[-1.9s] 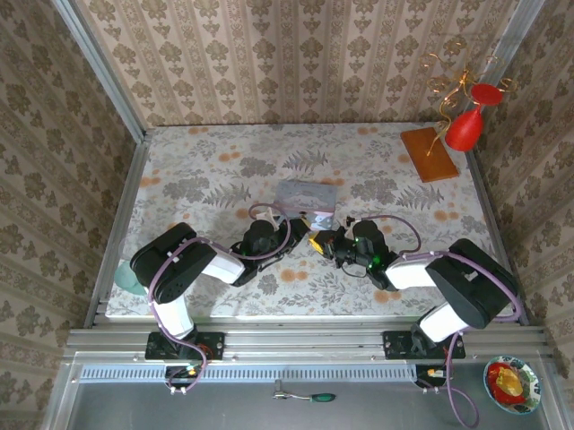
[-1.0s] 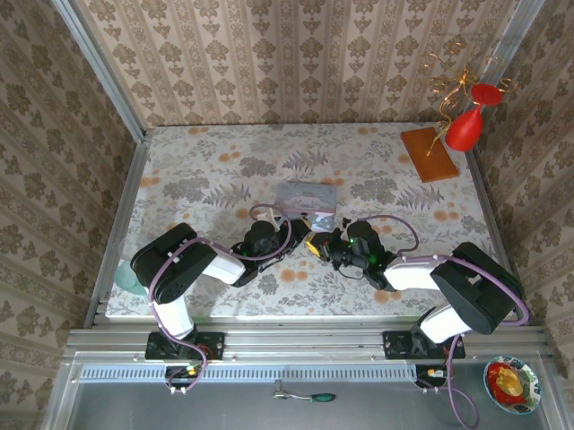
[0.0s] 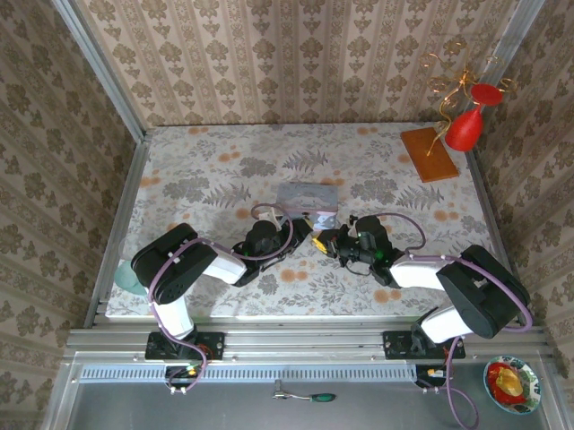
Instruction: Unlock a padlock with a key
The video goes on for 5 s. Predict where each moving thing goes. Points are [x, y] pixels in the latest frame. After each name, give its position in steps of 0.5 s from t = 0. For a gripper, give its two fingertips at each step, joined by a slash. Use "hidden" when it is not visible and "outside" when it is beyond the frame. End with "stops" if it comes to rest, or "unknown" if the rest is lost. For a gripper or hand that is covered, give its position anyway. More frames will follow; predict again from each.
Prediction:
small black padlock: [310, 228] [310, 232] [312, 235] [312, 235] [311, 235] [311, 236] [311, 238] [313, 238] [314, 237] [315, 238] [313, 247]
robot's left gripper: [313, 226]/[314, 224] [314, 231]/[315, 229] [314, 233]/[317, 231] [313, 239]/[318, 234] [310, 234]/[314, 230] [311, 230]/[313, 229] [312, 232]/[313, 230] [312, 231]/[313, 229] [313, 231]/[314, 229] [310, 235]/[312, 233] [309, 240]/[311, 238]
robot's right gripper: [313, 237]/[313, 238] [316, 242]/[316, 243] [316, 244]/[316, 244] [314, 242]/[315, 243] [315, 242]/[315, 243] [315, 244]/[315, 244] [313, 247]/[313, 247] [317, 243]/[317, 244] [316, 241]/[316, 241] [318, 235]/[327, 239] [312, 255]/[322, 247]

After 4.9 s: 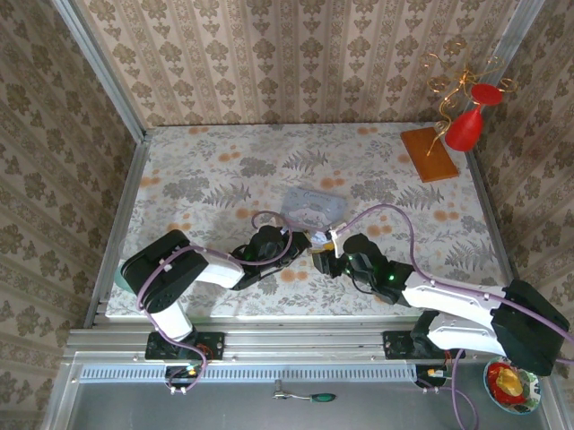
small black padlock: [314, 246] [309, 251] [307, 248] [307, 250] [306, 250] [305, 250] [303, 250] [302, 249] [307, 249] [317, 248] [325, 232]
robot's left gripper: [309, 239]/[310, 237] [310, 241]/[311, 239] [310, 241]/[312, 239] [308, 241]/[310, 239] [307, 243]/[309, 242] [298, 248]/[309, 246] [263, 216]/[280, 214] [279, 209]/[295, 210] [272, 209]/[289, 209] [274, 215]/[291, 216] [278, 221]/[295, 221]
robot's right gripper: [313, 252]/[324, 246] [307, 260]/[316, 251] [308, 250]/[313, 247] [305, 252]/[306, 252] [313, 244]/[327, 242] [324, 244]/[339, 243] [305, 256]/[318, 255] [297, 251]/[309, 250] [306, 252]/[307, 252] [316, 249]/[318, 249] [323, 236]/[325, 236]

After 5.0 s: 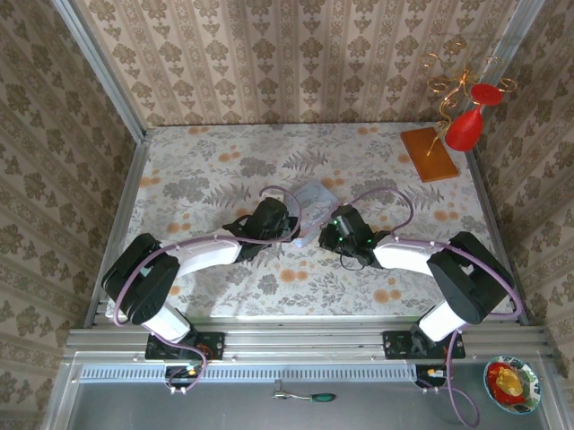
light blue tin box: [306, 213] [307, 212] [307, 212] [307, 212] [305, 212] [303, 211] [302, 210] [301, 209] [299, 207] [296, 202] [294, 200]
small black padlock: [325, 232] [324, 235] [319, 239] [318, 239] [320, 238] [322, 236] [326, 231] [331, 226] [336, 224] [342, 239] [346, 250]
robot's left gripper: [278, 221]/[295, 221] [277, 221]/[293, 221] [276, 221]/[292, 221] [275, 221]/[292, 220] [274, 221]/[291, 220] [273, 220]/[289, 220] [276, 222]/[292, 222] [281, 226]/[296, 225] [274, 215]/[289, 214] [250, 209]/[268, 211] [201, 207]/[222, 204]
robot's right gripper: [323, 235]/[325, 236] [320, 241]/[322, 242] [317, 246]/[323, 247] [316, 247]/[326, 248] [314, 241]/[321, 242] [322, 239]/[324, 240] [322, 235]/[324, 236] [329, 221]/[330, 222] [333, 228]/[335, 228] [339, 253]/[341, 253] [351, 232]/[374, 233]

